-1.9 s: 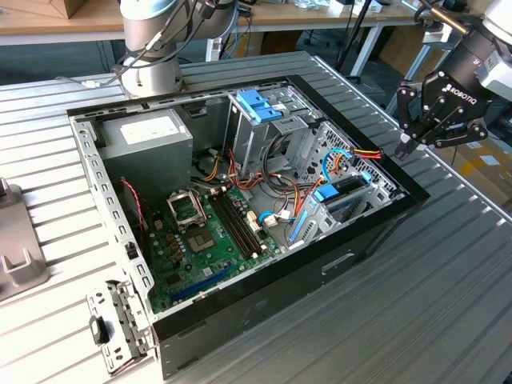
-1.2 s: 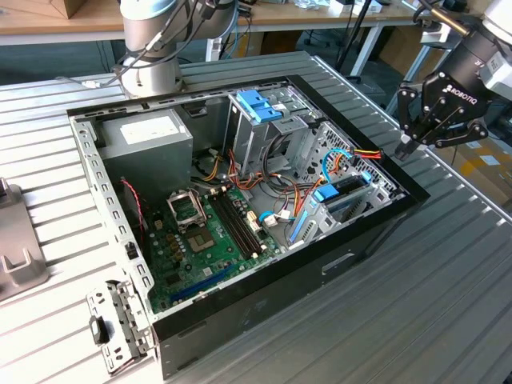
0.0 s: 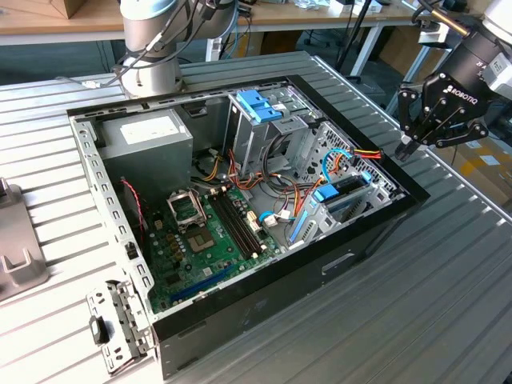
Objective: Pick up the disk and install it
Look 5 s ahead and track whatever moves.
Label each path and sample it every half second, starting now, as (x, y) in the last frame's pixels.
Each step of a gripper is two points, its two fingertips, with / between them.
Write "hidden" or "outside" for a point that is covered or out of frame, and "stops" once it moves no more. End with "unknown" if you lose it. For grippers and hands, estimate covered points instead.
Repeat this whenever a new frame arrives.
gripper: (401, 154)/(402, 154) (401, 154)/(402, 154) (392, 149)/(412, 158) stops

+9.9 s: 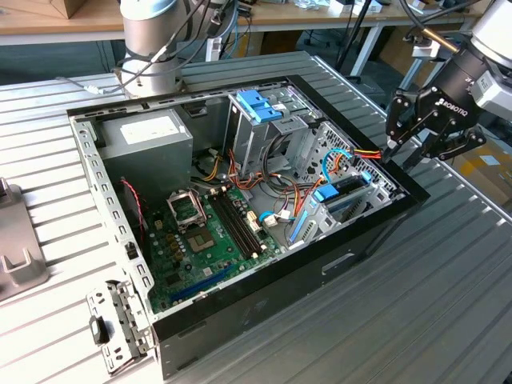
gripper: (387, 157)/(407, 165) (387, 157)/(406, 166) (386, 156)/(405, 165) (385, 155)/(404, 164) (385, 155)/(404, 163) (385, 154)/(403, 163) (384, 154)/(403, 162) (383, 152)/(401, 161) (381, 151)/(399, 159) stops

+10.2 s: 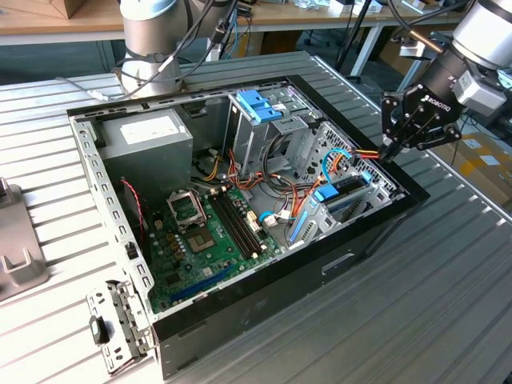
black SATA power connector with coloured wires: (382, 155) (379, 157) (377, 158) (374, 160) (372, 161) (370, 163) (366, 164) (360, 165) stops
gripper: (386, 154)/(390, 156) (382, 156)/(386, 158) (380, 157)/(384, 159) (377, 158)/(381, 160) (374, 159)/(378, 161) (371, 160)/(375, 162) (369, 161)/(374, 163) (363, 163)/(367, 165) stops

